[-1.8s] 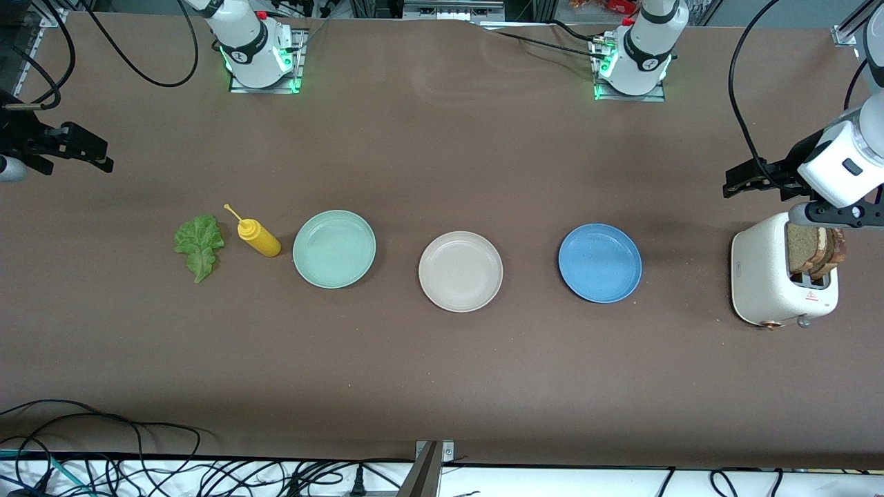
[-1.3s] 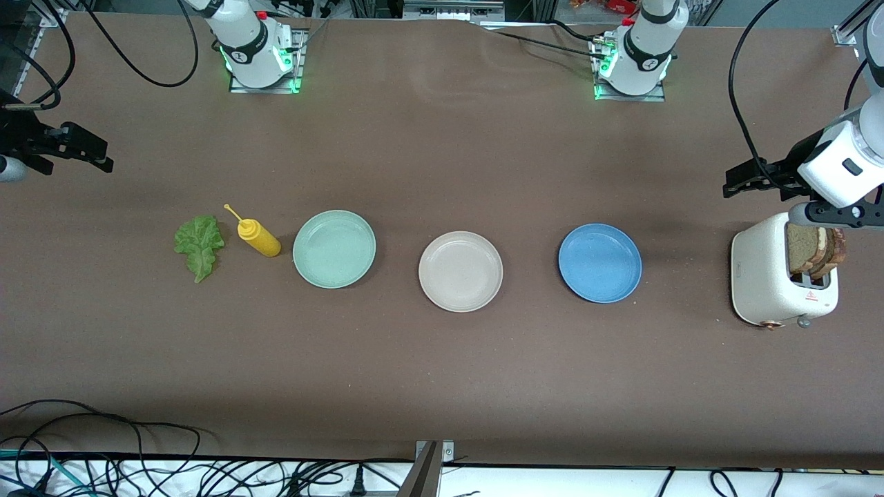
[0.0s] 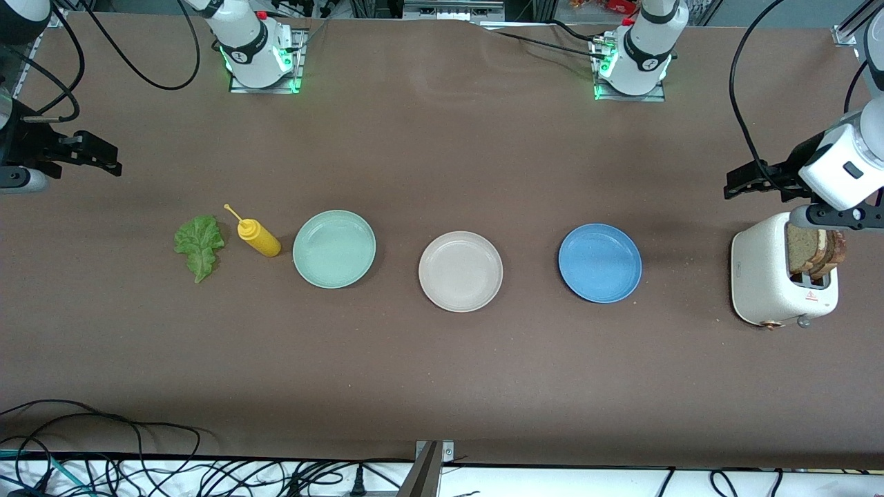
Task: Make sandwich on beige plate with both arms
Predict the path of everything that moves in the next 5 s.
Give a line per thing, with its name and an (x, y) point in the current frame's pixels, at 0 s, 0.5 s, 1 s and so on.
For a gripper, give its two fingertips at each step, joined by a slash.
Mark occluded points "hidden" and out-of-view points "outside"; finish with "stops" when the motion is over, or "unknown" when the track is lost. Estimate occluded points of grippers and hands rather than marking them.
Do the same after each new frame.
robot's left gripper: (728, 193)/(780, 196) (721, 212)/(770, 214) (759, 219)/(812, 225) (799, 233)/(849, 237) (797, 239)/(844, 242) (787, 240)/(832, 243) (777, 235)/(820, 238) (782, 234)/(816, 236) (797, 234)/(805, 235) (801, 235)/(807, 236) (833, 235)/(837, 236)

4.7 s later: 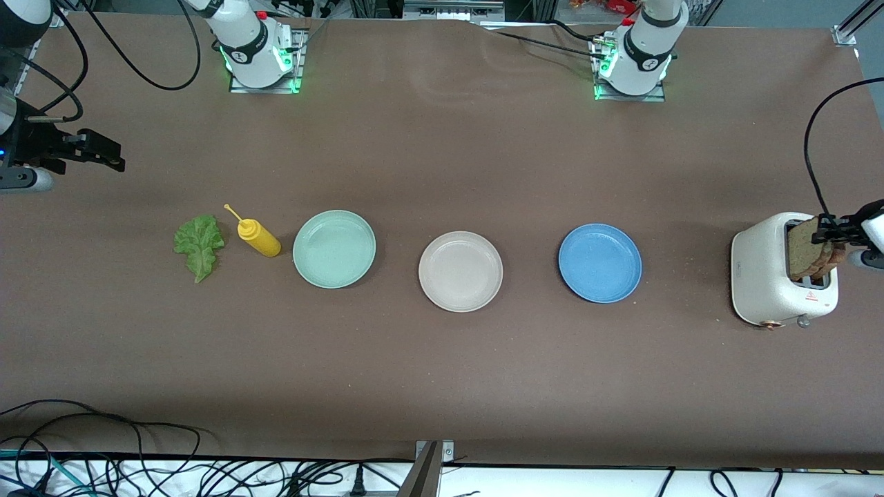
light brown bread slice: (809, 248) (824, 251) (751, 247) (648, 240) (554, 225) (488, 236) (453, 253) (448, 258) (447, 263) (453, 268) (462, 271)
robot's left gripper: (814, 238)/(818, 239) (839, 235)/(844, 236) (769, 230)/(773, 232) (662, 227)/(665, 229) (563, 215)/(566, 217) (499, 229)/(501, 230) (464, 246)/(467, 246) (461, 254)/(463, 254) (456, 256)/(459, 256) (468, 268)/(488, 269) (486, 274)/(511, 275)
robot's right gripper: (65, 168)/(120, 167) (66, 169)/(120, 167) (65, 168)/(120, 167) (64, 168)/(119, 167) (64, 169)/(119, 167) (64, 169)/(119, 167) (66, 170)/(120, 168) (76, 180)/(128, 179) (67, 195)/(118, 196) stops

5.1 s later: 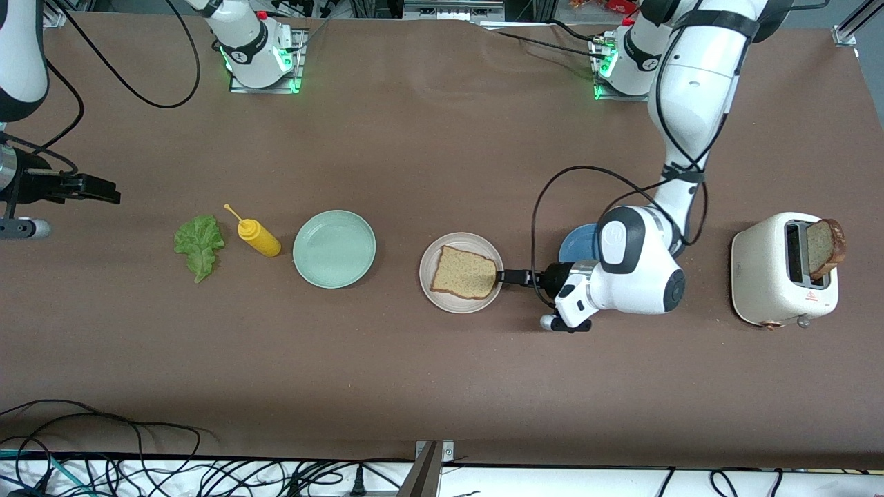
green lettuce leaf: (199, 244) (199, 244) (199, 245) (198, 245) (198, 246) (194, 248) (180, 250) (172, 249) (205, 246) (297, 243) (376, 268)
robot's left gripper: (497, 275)/(524, 278) (547, 268)/(582, 275) (622, 267)/(663, 273) (659, 269)/(703, 274) (712, 257)/(760, 258) (744, 236)/(795, 237) stops
robot's right gripper: (65, 198)/(116, 199) (82, 224)/(129, 226) (137, 233)/(176, 234) (165, 244)/(201, 244) (184, 244)/(207, 244) (193, 245)/(198, 245) (184, 248)/(187, 248) (149, 249)/(153, 249) (209, 243)/(212, 244) (303, 239)/(306, 241) (382, 270)/(384, 272)

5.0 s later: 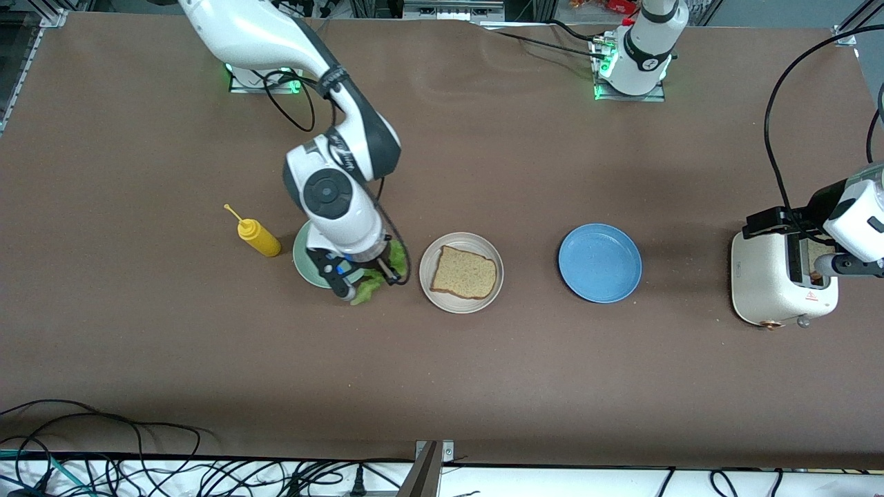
green lettuce leaf: (380, 269) (423, 269) (449, 272) stops
robot's left gripper: (746, 232)/(797, 233) (748, 233)/(798, 233) (748, 233)/(798, 233) (748, 233)/(798, 233) (748, 233)/(798, 233) (764, 235)/(815, 234) (801, 235)/(851, 240) (812, 243)/(860, 250) (809, 243)/(855, 253) (814, 243)/(838, 250) (830, 245)/(837, 247)
robot's right gripper: (385, 271)/(387, 273) (441, 274)/(443, 277) (450, 270)/(455, 278) (432, 263)/(451, 289) (378, 260)/(408, 285) (299, 248)/(337, 270) (200, 241)/(247, 254) (126, 235)/(178, 235) (97, 232)/(142, 223) (133, 231)/(161, 213) (150, 245)/(169, 217)

